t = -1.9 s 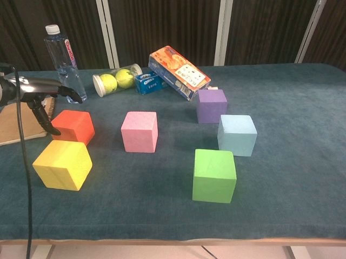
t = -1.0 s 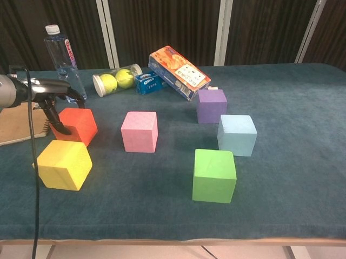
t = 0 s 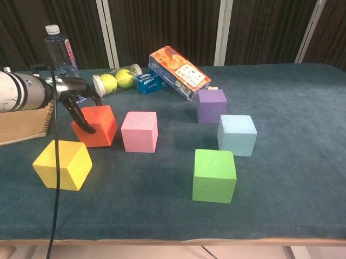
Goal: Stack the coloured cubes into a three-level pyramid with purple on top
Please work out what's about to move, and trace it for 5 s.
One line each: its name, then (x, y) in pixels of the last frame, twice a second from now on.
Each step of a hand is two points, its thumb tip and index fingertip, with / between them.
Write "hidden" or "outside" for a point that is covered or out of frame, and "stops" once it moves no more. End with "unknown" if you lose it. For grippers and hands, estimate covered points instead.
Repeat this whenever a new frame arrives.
orange cube: (95, 126) (101, 129) (105, 129) (111, 128) (113, 131) stops
left robot hand: (94, 131)/(101, 106) (102, 134)/(108, 110) (106, 134)/(111, 110) (114, 133)/(118, 108) (115, 136)/(119, 111) (117, 137)/(120, 112) (116, 138)/(122, 111) (101, 135)/(117, 94) outside outside outside
right robot hand: outside outside outside outside outside outside outside outside outside (287, 120)/(267, 81) (237, 137)/(221, 104)

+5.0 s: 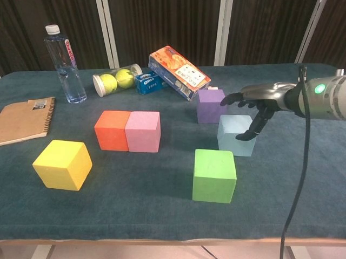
light blue cube: (237, 135) (237, 135) (231, 128) (198, 118) (194, 125) (190, 127) (184, 129) (173, 132) (167, 132) stops
right robot hand: (237, 137)/(221, 104) (242, 143)/(232, 114) (237, 135)/(229, 107) (202, 124)/(198, 96) (197, 131)/(193, 104) (192, 133)/(190, 106) (185, 135)/(184, 109) (175, 138)/(175, 112) (169, 138)/(169, 111) stops

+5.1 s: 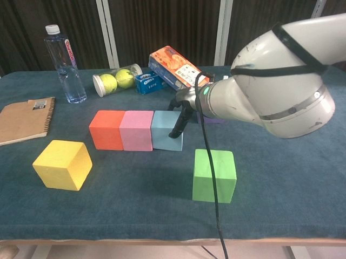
yellow cube: (64, 165) (64, 165) (64, 165) (64, 165) (64, 165) (64, 165) (64, 165) (64, 165) (64, 165) (64, 164) (65, 149)
left robot hand: outside outside outside outside outside outside outside (7, 178)/(39, 125) (33, 181)/(63, 132) (53, 180)/(75, 140) (60, 159)/(75, 124)
right robot hand: (170, 135)/(169, 111) (169, 135)/(169, 111) (166, 135)/(165, 111) (163, 137)/(163, 112) (168, 132)/(165, 102) (212, 105)/(200, 68) (274, 96)/(254, 46) outside outside outside outside

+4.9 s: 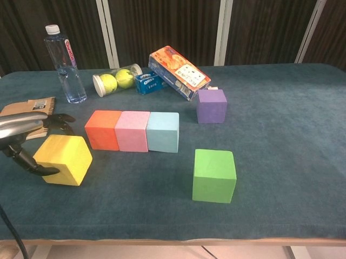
yellow cube: (63, 160) (72, 104) (94, 97) (110, 96) (112, 102) (111, 105) (110, 102) (112, 103) stops
left robot hand: (58, 170)/(73, 135) (68, 113)/(81, 79) (92, 104)/(103, 75) (109, 101)/(118, 75) (112, 107)/(120, 81) (112, 110)/(120, 84) (110, 107)/(119, 82) (109, 107)/(119, 83) (107, 108)/(119, 85) stops

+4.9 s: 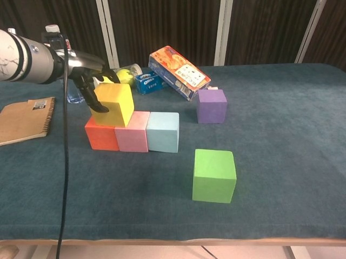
left robot hand: (108, 111)/(119, 84) (114, 109)/(119, 86) (119, 106)/(123, 84) (116, 105)/(123, 83) (117, 106)/(123, 84) (118, 107)/(123, 85) (119, 106)/(126, 84) (118, 107)/(126, 84) (117, 107)/(125, 85) (117, 108)/(125, 86) (113, 109)/(125, 85)

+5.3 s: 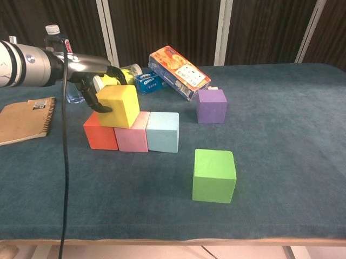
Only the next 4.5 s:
left robot hand: (111, 110)/(125, 85) (105, 117)/(124, 86) (105, 119)/(126, 86) (121, 116)/(136, 84) (131, 111)/(142, 79) (133, 110)/(144, 78) (135, 112)/(145, 79) (136, 111)/(146, 79) (138, 111)/(148, 79) (101, 108)/(120, 57)

